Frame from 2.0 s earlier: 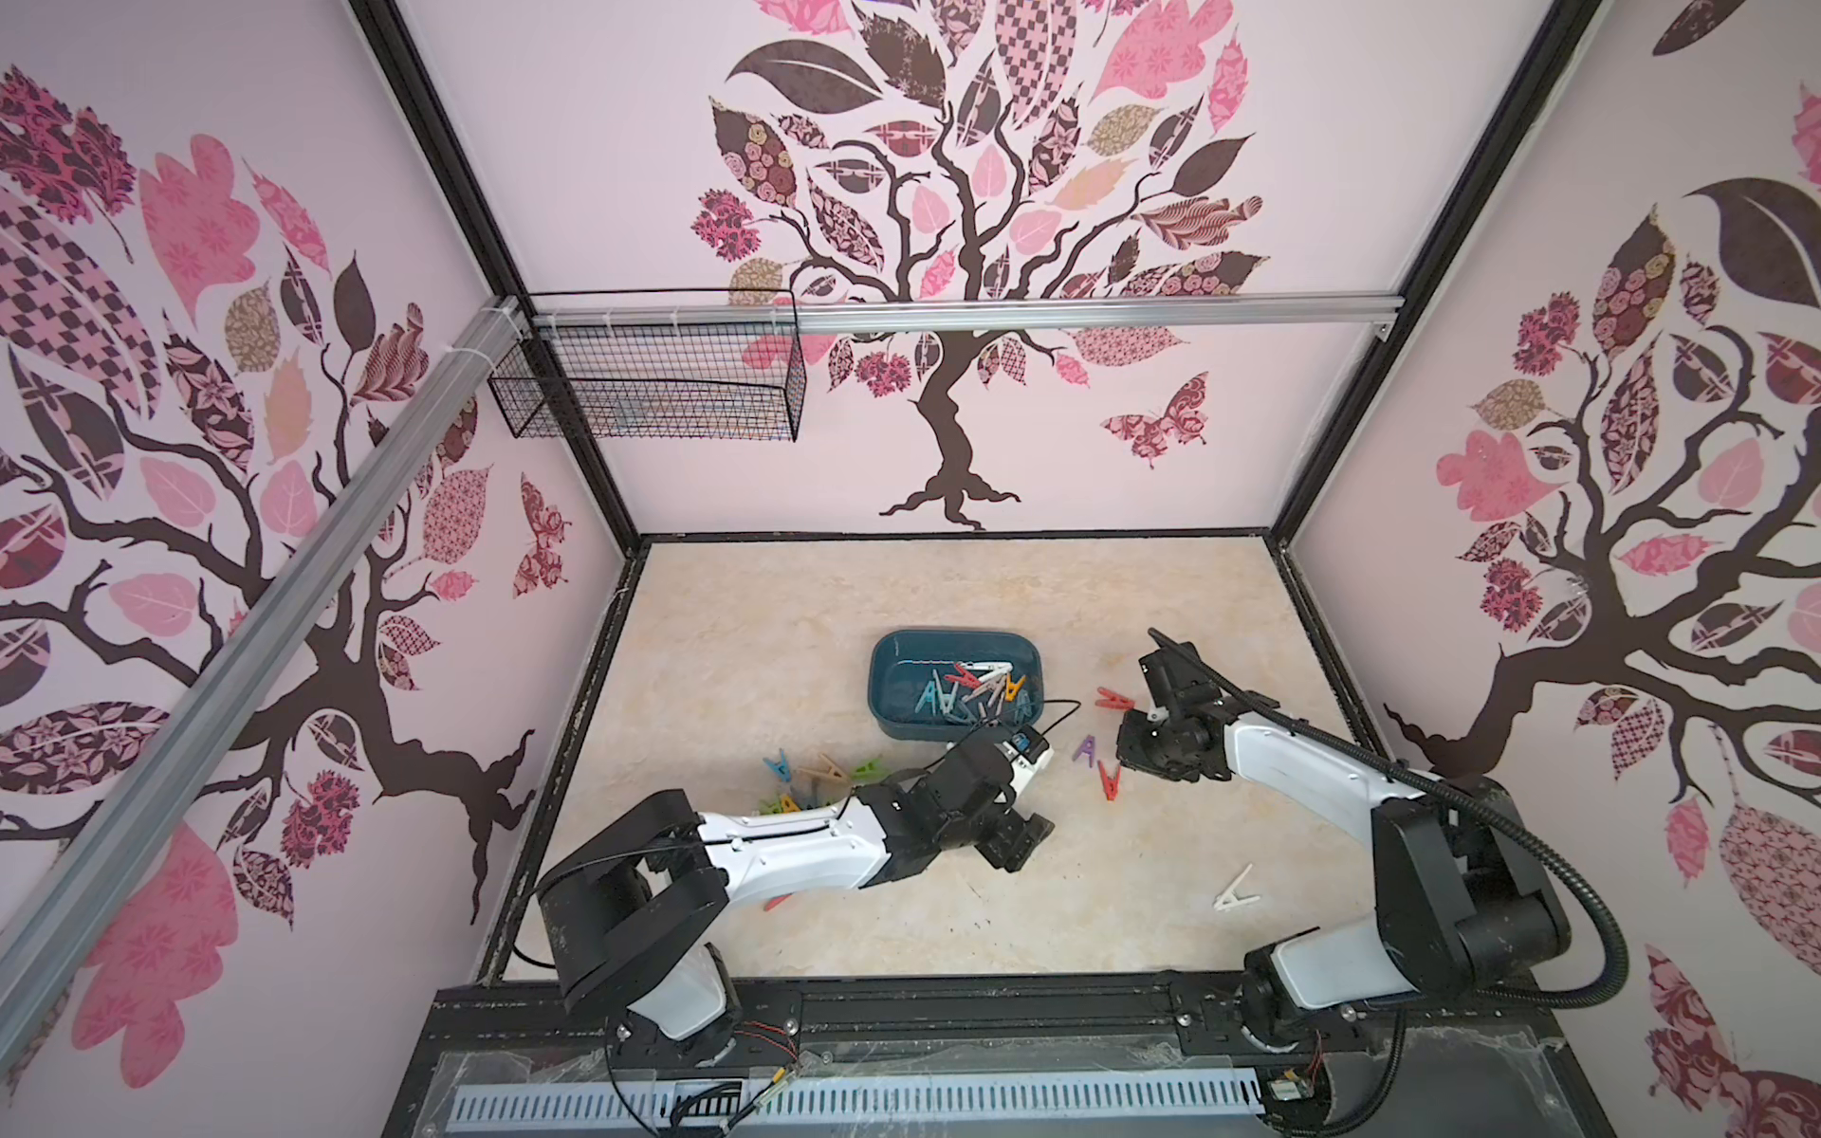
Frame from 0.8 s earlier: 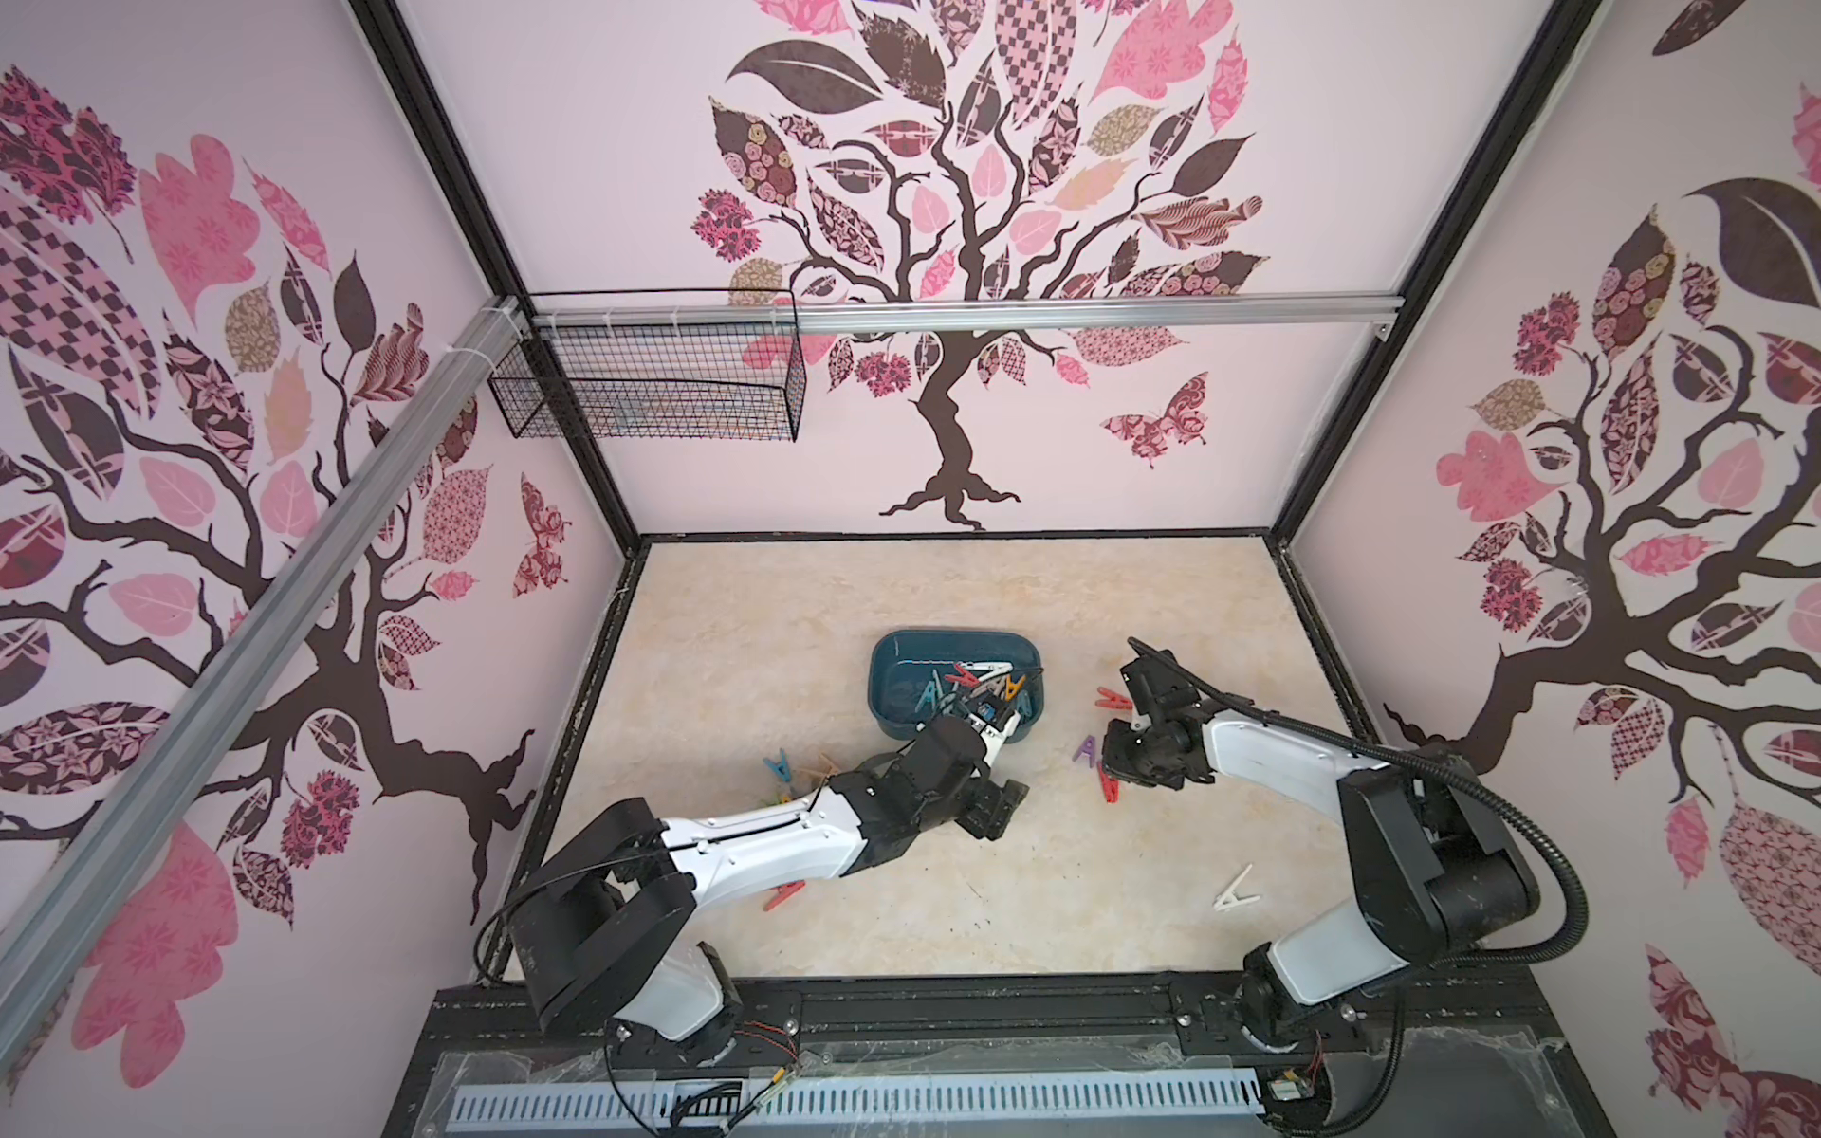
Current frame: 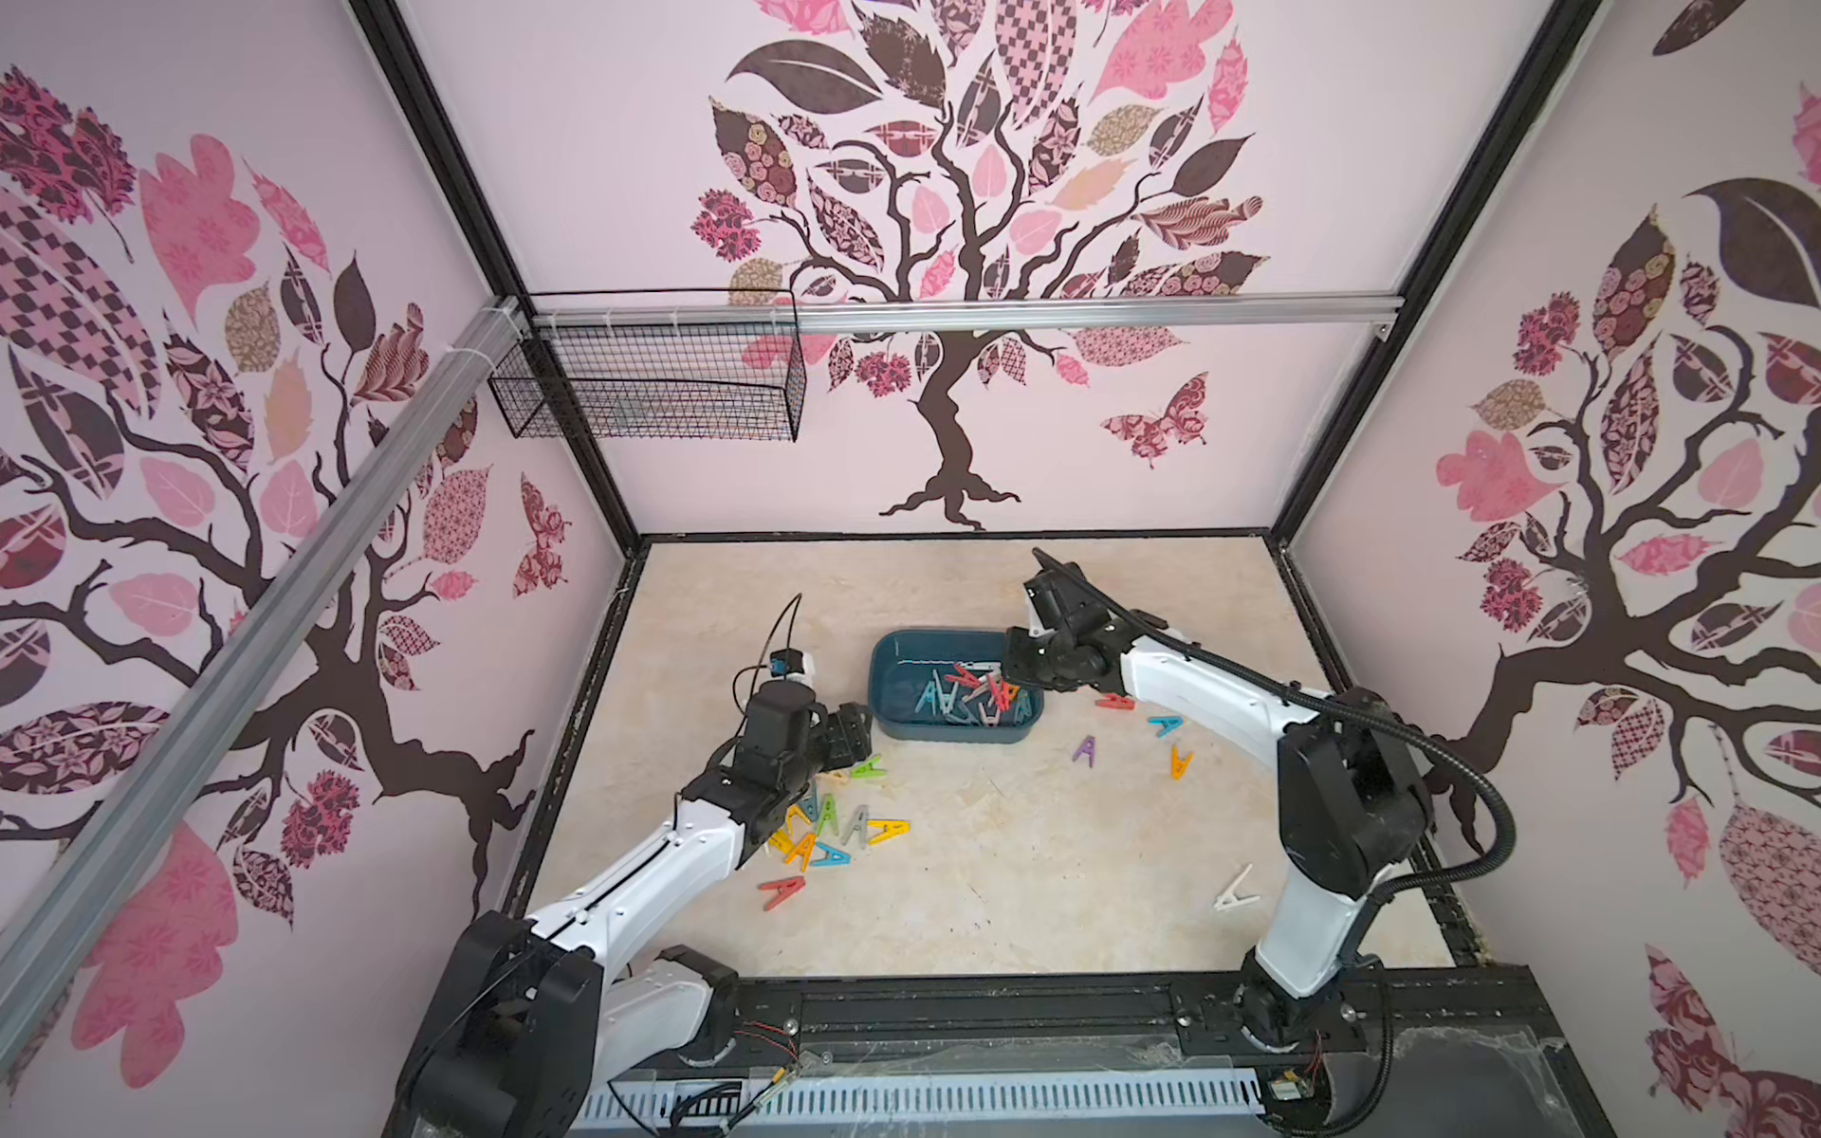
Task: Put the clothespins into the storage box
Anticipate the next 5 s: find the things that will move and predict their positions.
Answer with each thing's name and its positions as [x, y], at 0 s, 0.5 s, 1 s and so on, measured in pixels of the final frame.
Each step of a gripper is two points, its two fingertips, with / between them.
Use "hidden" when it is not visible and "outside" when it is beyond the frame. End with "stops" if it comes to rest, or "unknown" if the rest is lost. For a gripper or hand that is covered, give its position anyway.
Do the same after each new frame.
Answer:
purple clothespin: [1084, 751] [1084, 751] hidden hidden hidden [1002, 694] stops
orange clothespin: [1178, 762] [1178, 762] [1178, 762] [1178, 762] [1178, 762] [1178, 762] [1178, 762] [1178, 762] [1173, 762] [1098, 728] [1028, 706]
robot's left gripper: [823, 722]/[869, 712] [878, 743]/[926, 751] [967, 776]/[1011, 806] [972, 781]/[1016, 813] [906, 714]/[956, 728] [889, 725]/[939, 735] [983, 768]/[1025, 809] [1008, 793]/[1046, 837] [1005, 794]/[1044, 837] [946, 740]/[994, 771] [872, 728]/[924, 738]
robot's right gripper: [1002, 658]/[1010, 660] [1055, 680]/[1077, 684] [1083, 738]/[1104, 742] [1087, 742]/[1092, 743] [1060, 683]/[1064, 684] [1007, 643]/[1025, 645] [1139, 700]/[1161, 706] [1165, 724]/[1183, 730] [1166, 740]/[1174, 742] [1094, 708]/[1097, 708] [1011, 665]/[1021, 666]

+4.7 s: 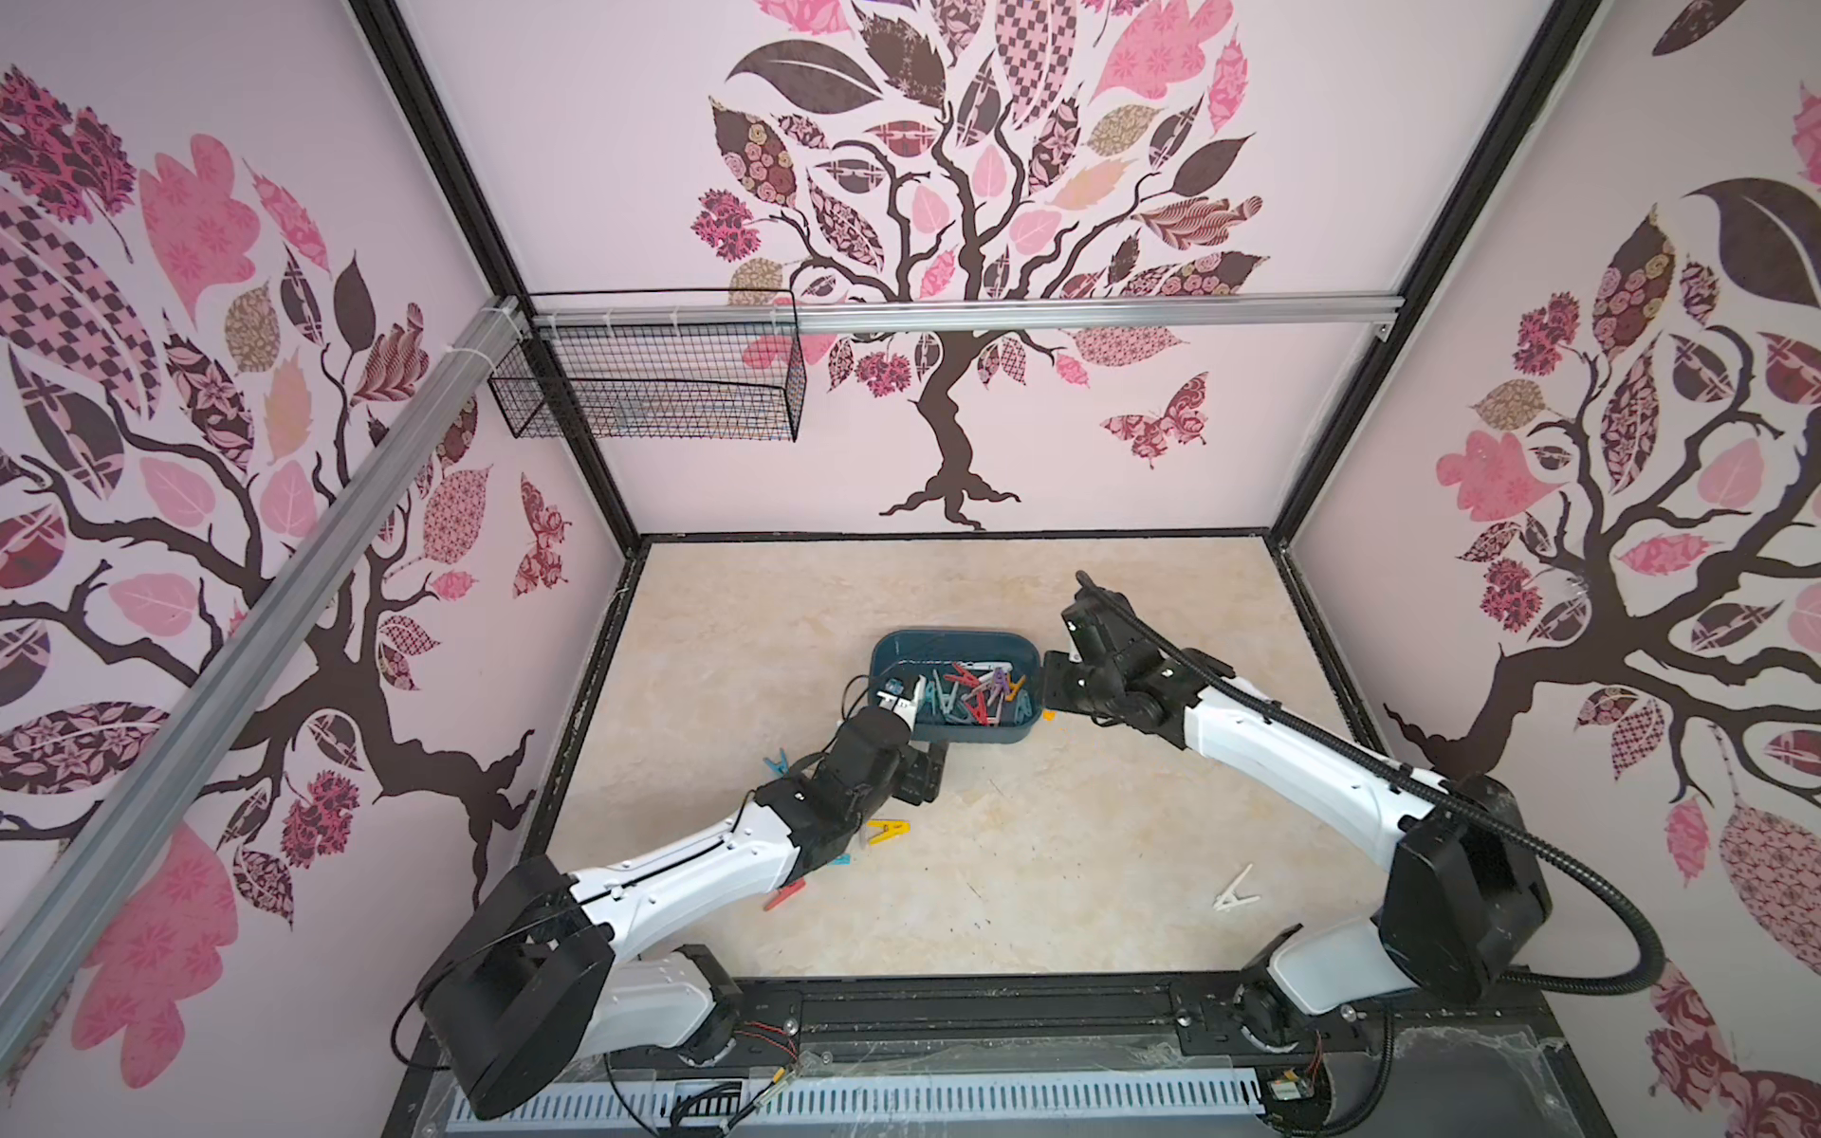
orange clothespin: [1050, 706] [1013, 706] stops
blue clothespin: hidden [1164, 723] [1164, 723] [1164, 723] hidden hidden hidden [1005, 700] stops
robot's left gripper: [896, 726]/[947, 744] [876, 731]/[927, 742] [958, 754]/[1004, 786] [990, 769]/[1032, 806] [990, 769]/[1032, 806] [974, 747]/[1020, 780] [867, 712]/[918, 719] [880, 723]/[930, 731] [934, 754]/[980, 777] stops
robot's right gripper: [1048, 676]/[1051, 676] [1007, 658]/[1027, 660] [1142, 683]/[1165, 691] [1154, 702]/[1176, 710] [1159, 721]/[1170, 725] [1160, 727]/[1163, 728] [1035, 681]/[1038, 681] [1053, 662]/[1074, 665] [1100, 688]/[1130, 697] stops

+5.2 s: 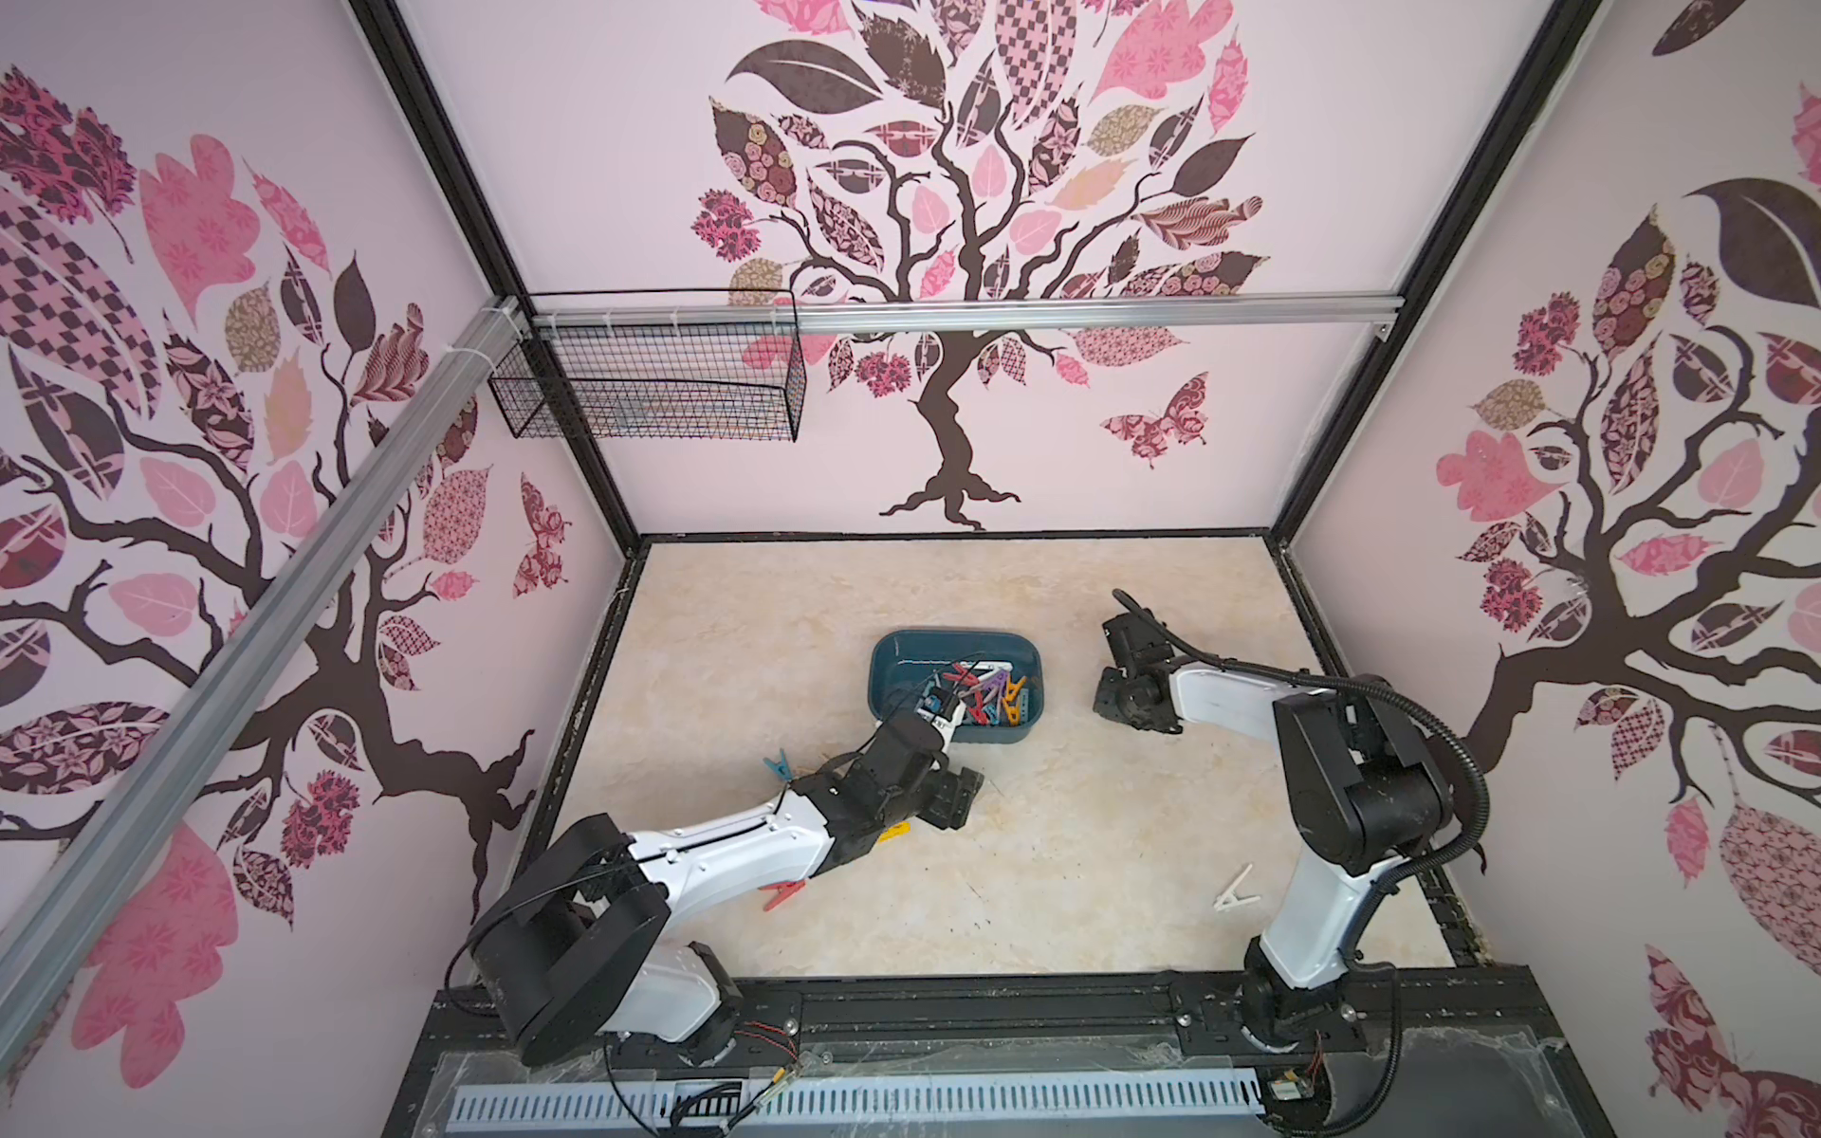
robot's left gripper: [935, 758]/[981, 780] [905, 738]/[954, 754] [807, 720]/[859, 714] [757, 745]/[807, 726] [758, 729]/[803, 715] [797, 804]/[839, 795] [799, 849]/[834, 842] [800, 848]/[825, 841] [805, 843]/[824, 838] [823, 830]/[834, 828] [816, 846]/[834, 842]
robot's right gripper: [1115, 697]/[1126, 701] [1129, 710]/[1132, 710] [1050, 678]/[1052, 678] [1008, 655]/[1033, 656] [1021, 721]/[1053, 716] [968, 812]/[997, 796] stops

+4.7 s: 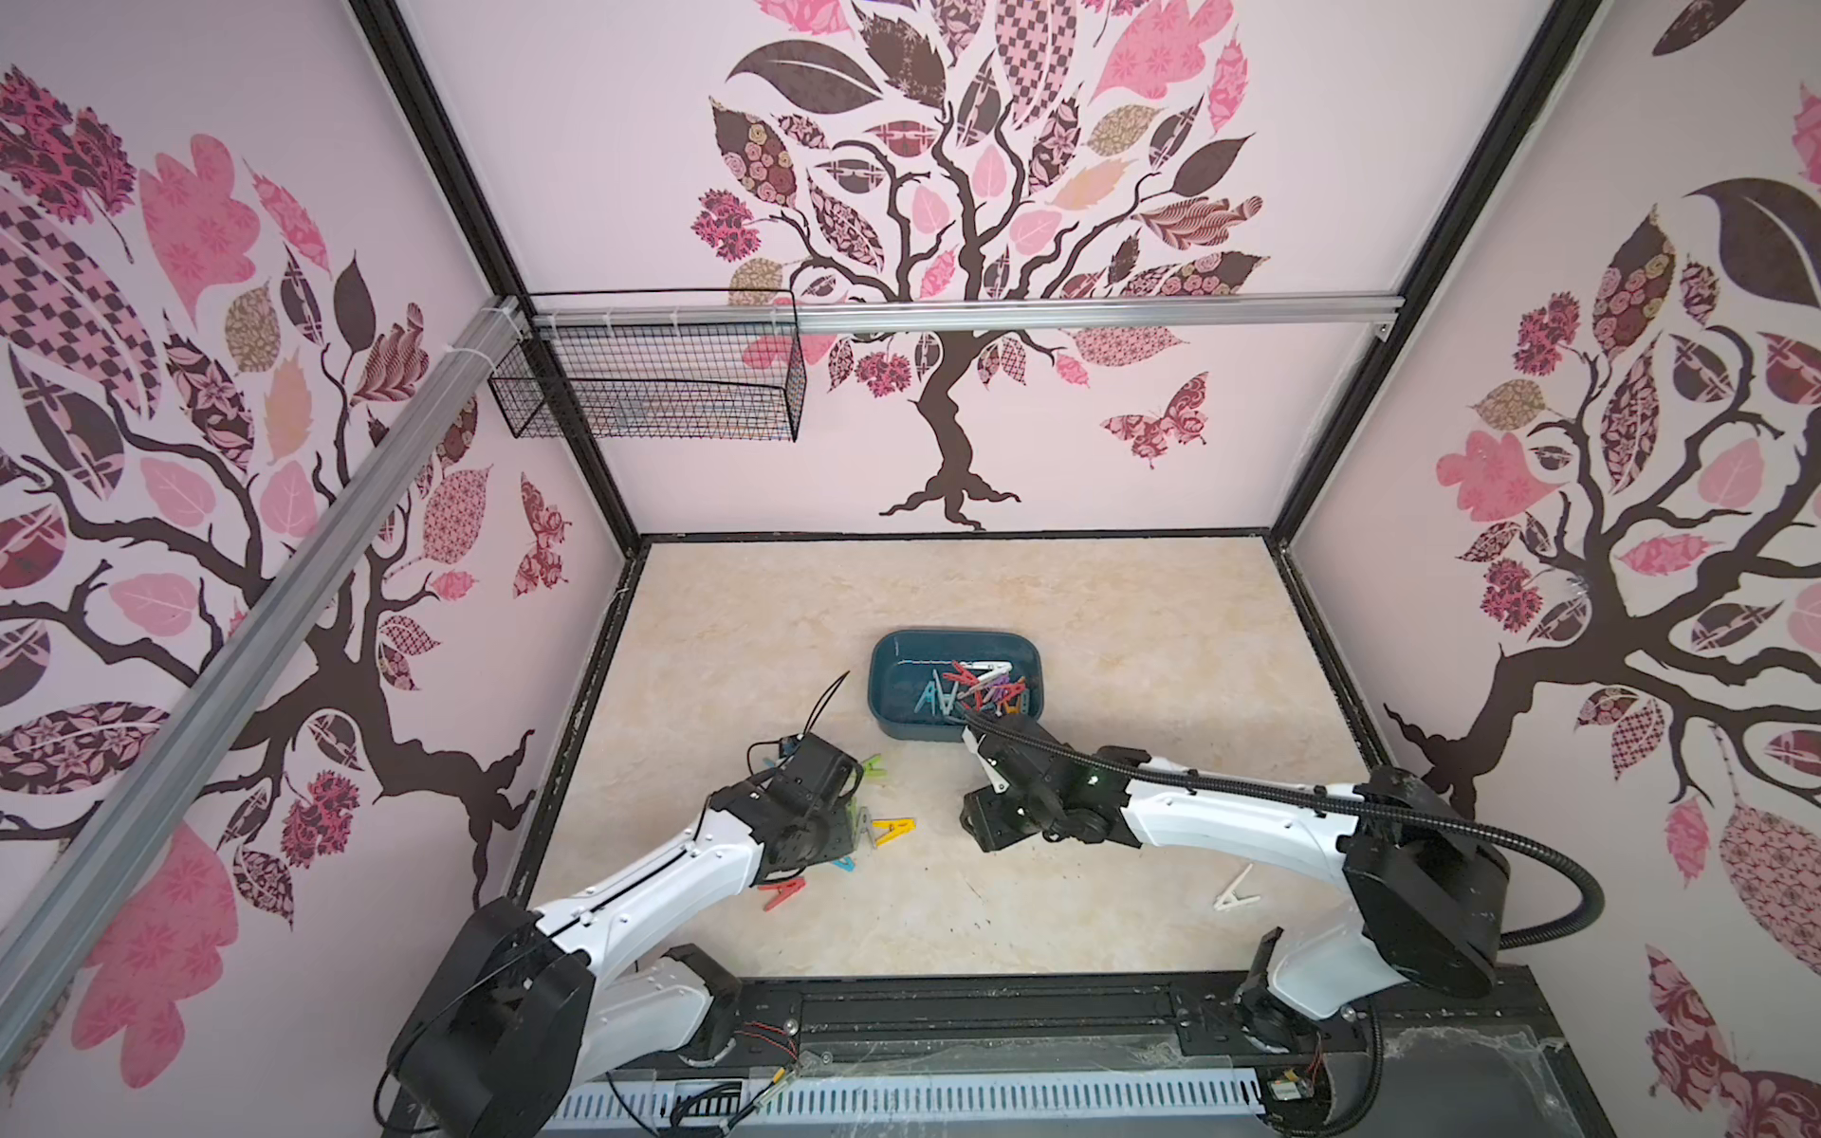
robot's left gripper: [816, 838]/[834, 834] [818, 850]/[831, 848] [829, 836]/[830, 836] [878, 745]/[880, 745] [903, 698]/[923, 699] [851, 723]/[882, 722] [817, 815]/[845, 810] [828, 819]/[848, 815] [840, 813]/[850, 812] [854, 764]/[856, 764] [898, 699]/[900, 699]
robot's right gripper: [959, 818]/[989, 803] [959, 818]/[989, 803] [961, 814]/[992, 799] [994, 769]/[1027, 760] [990, 766]/[1023, 754] [953, 819]/[994, 770] [963, 786]/[1019, 749] [935, 854]/[969, 804] [933, 860]/[958, 802] [922, 780]/[963, 730] [954, 700]/[1007, 672]

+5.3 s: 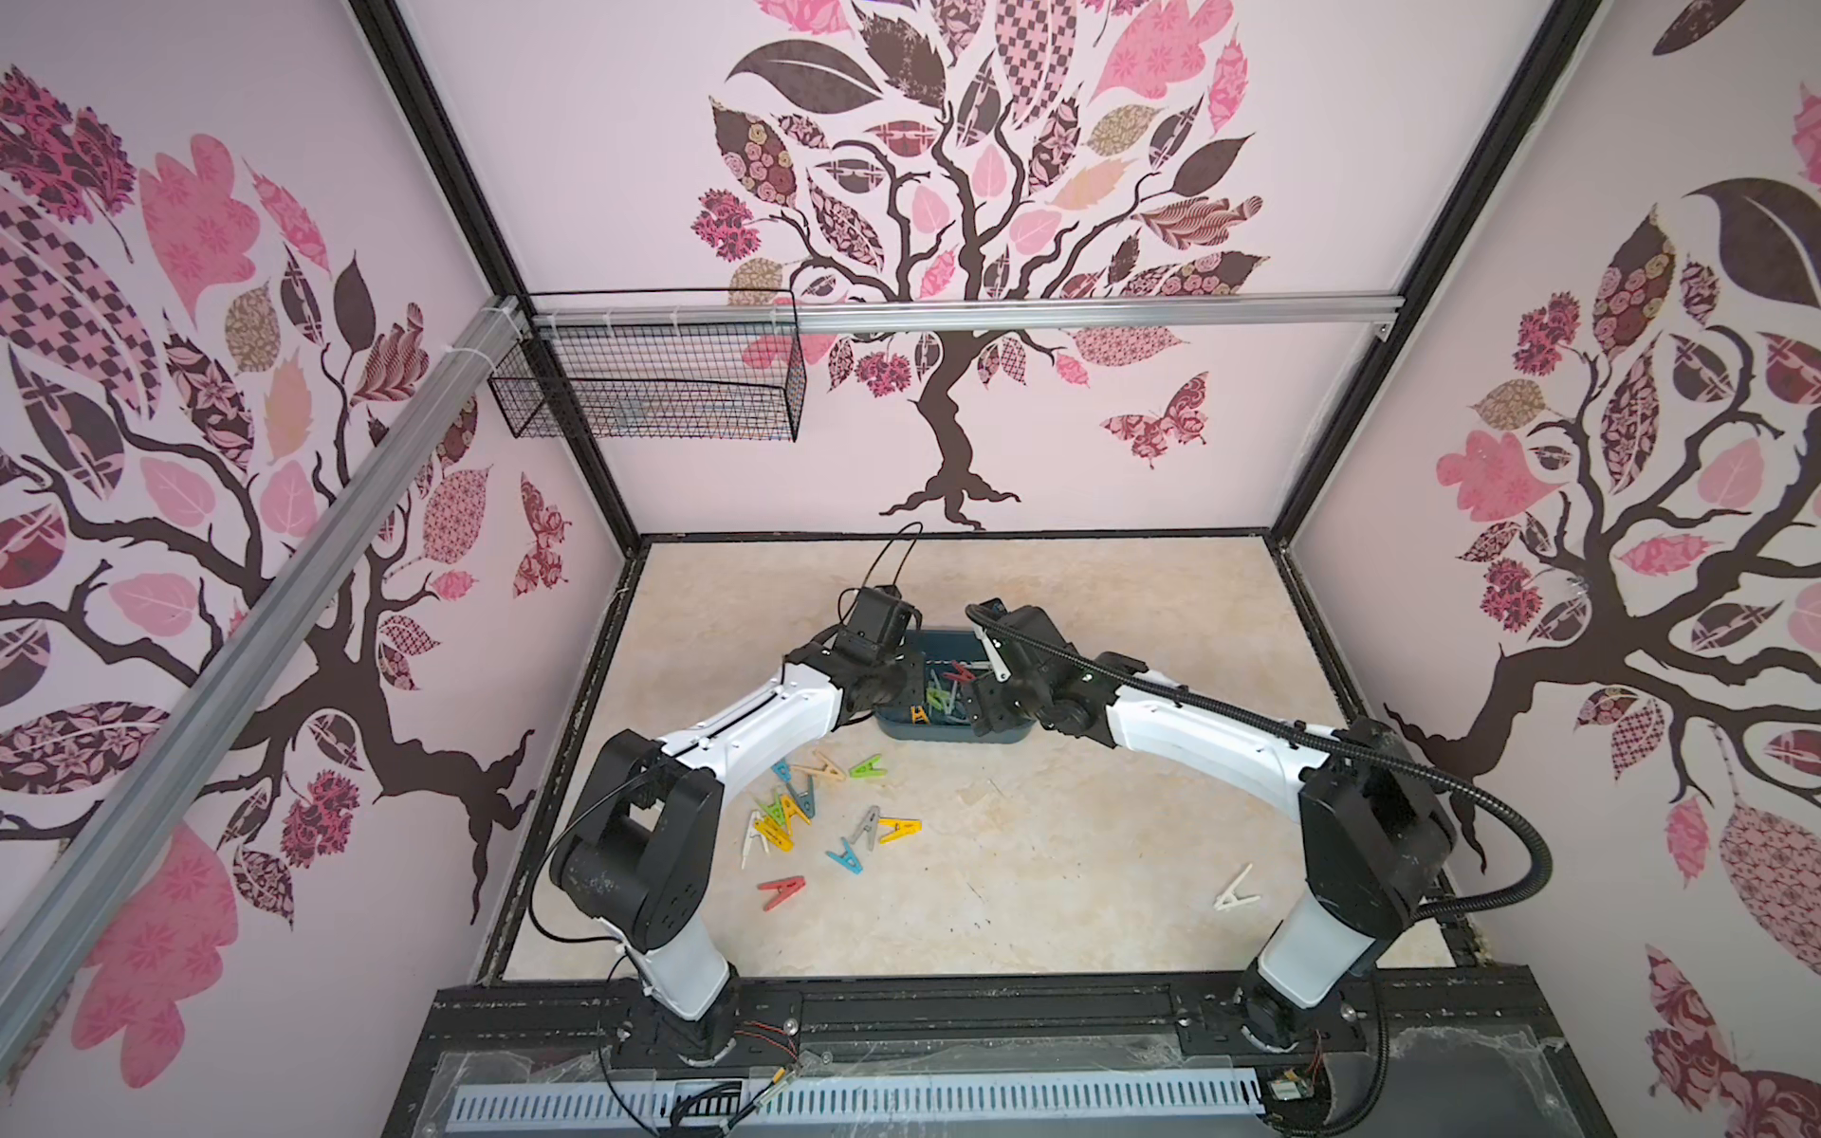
robot's left gripper: [900, 677]/[919, 677] [855, 694]/[877, 693] [810, 826]/[836, 820] [818, 855]/[839, 850] [827, 850]/[846, 846] [834, 847]/[850, 844] [853, 841]/[872, 839] [865, 848]/[868, 848] [854, 786]/[856, 786] [858, 818]/[876, 816] [859, 838]/[875, 836]
robot's right gripper: [963, 696]/[1017, 670] [937, 766]/[980, 730] [919, 866]/[952, 812] stops

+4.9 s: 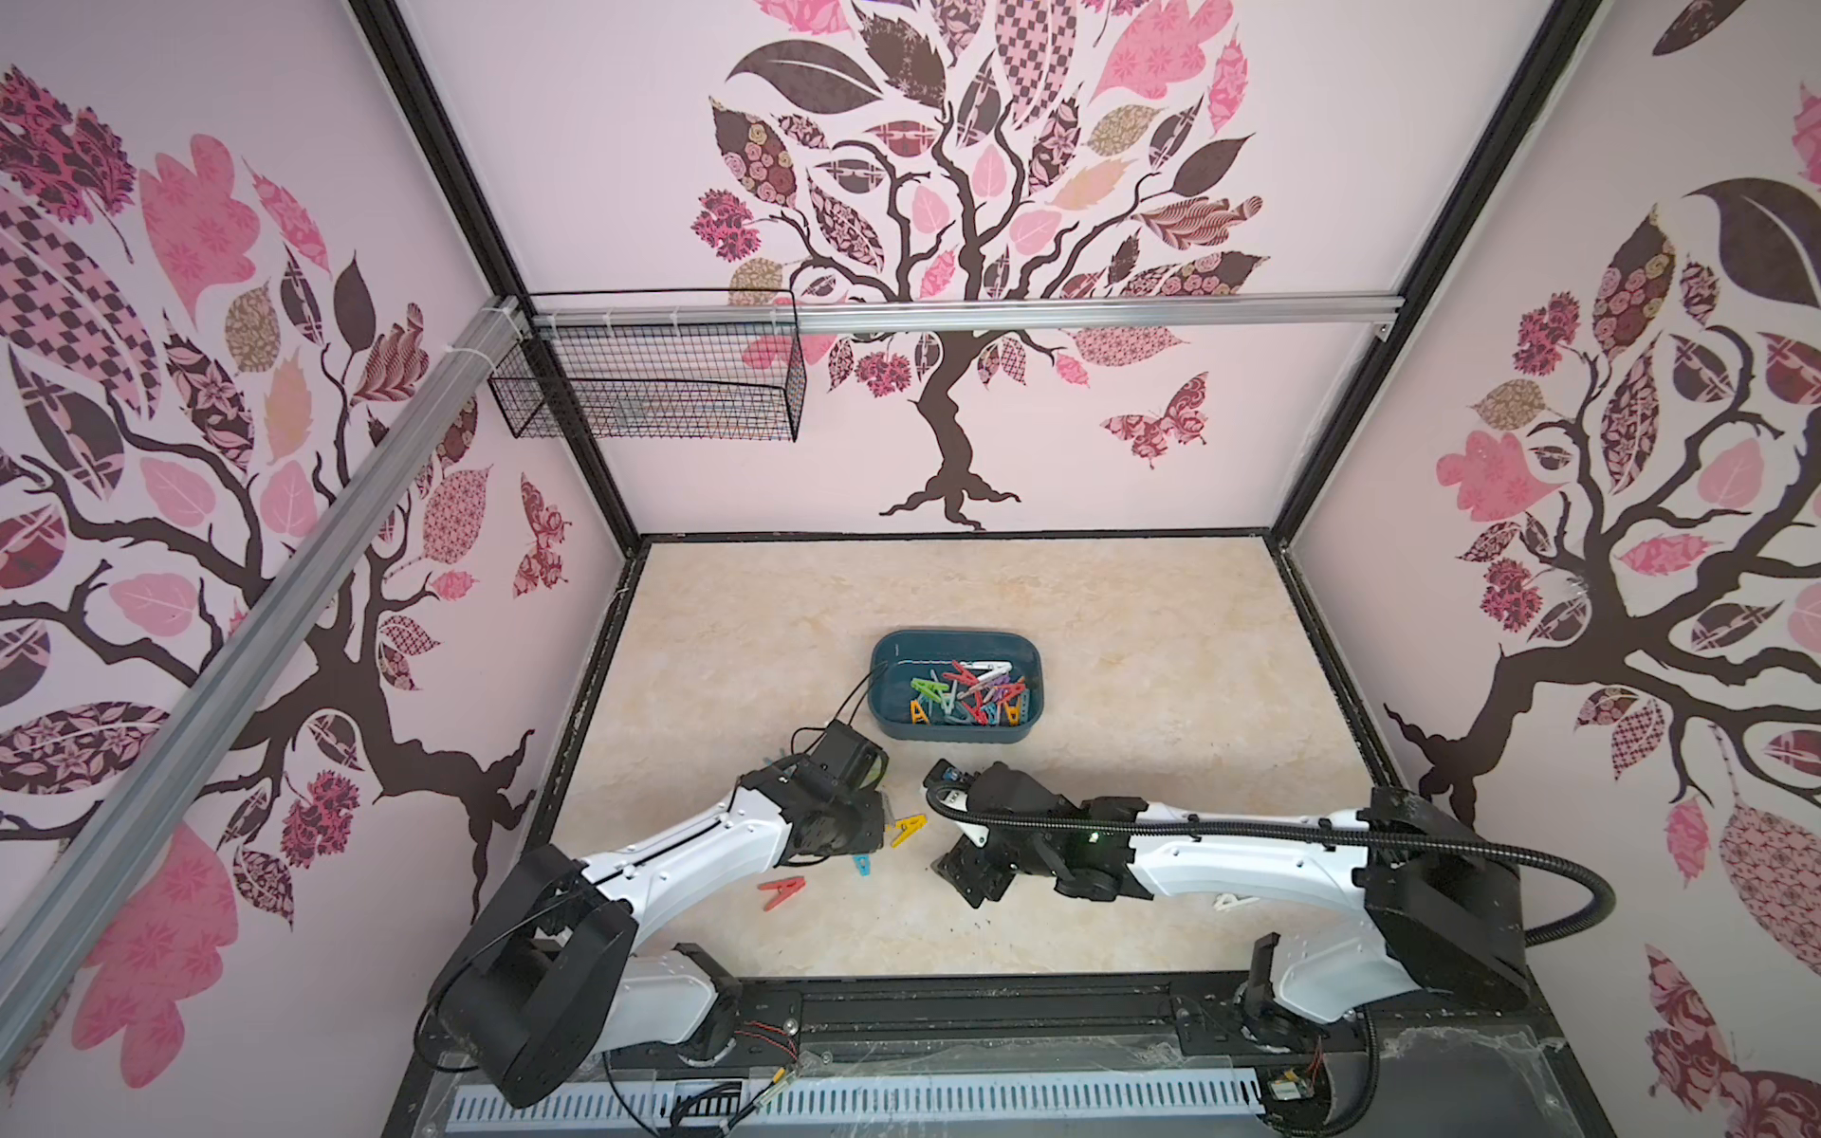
blue clothespin: [859, 856] [854, 856] hidden hidden [922, 706] stops
gray clothespin: [882, 811] [882, 811] [882, 811] [882, 811] [882, 811] [882, 811] [882, 812] [882, 814] hidden hidden [928, 703]
robot's left gripper: [858, 832]/[876, 830] [860, 840]/[862, 839] [903, 709]/[904, 709] [914, 655]/[933, 655] [870, 699]/[891, 699] [851, 817]/[872, 816] [867, 819]/[880, 818] [874, 823]/[880, 823] [873, 822]/[874, 822] [885, 724]/[886, 724] [882, 667]/[901, 667]
robot's right gripper: [931, 865]/[964, 814] [932, 862]/[966, 812] [983, 744]/[1032, 718] [980, 720]/[1031, 701] [985, 756]/[1031, 738] [949, 849]/[987, 813] [946, 851]/[983, 816] [943, 852]/[982, 817] [943, 852]/[981, 817] [967, 807]/[1010, 779] [970, 785]/[1014, 762]

